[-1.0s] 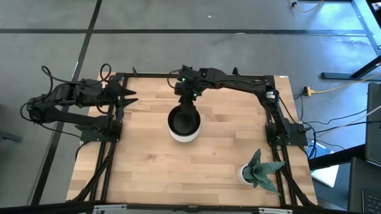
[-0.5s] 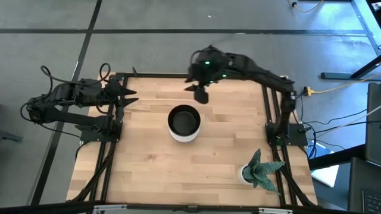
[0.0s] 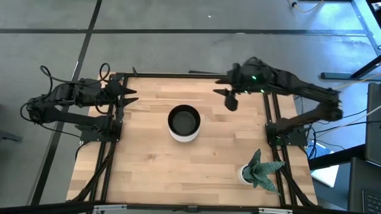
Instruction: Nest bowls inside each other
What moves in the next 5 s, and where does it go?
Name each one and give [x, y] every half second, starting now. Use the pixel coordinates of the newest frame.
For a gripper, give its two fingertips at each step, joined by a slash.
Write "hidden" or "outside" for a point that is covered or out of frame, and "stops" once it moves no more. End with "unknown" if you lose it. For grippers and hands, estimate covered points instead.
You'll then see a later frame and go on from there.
robot's left gripper: [137, 93]/[139, 98] [138, 90]/[139, 96] [147, 91]/[149, 97] [143, 89]/[146, 93] [139, 87]/[143, 91] stops
robot's right gripper: [212, 91]/[214, 83] [226, 99]/[228, 92] [226, 105]/[228, 99] [230, 106]/[232, 100] [235, 100]/[238, 95] [237, 96]/[242, 91] stops

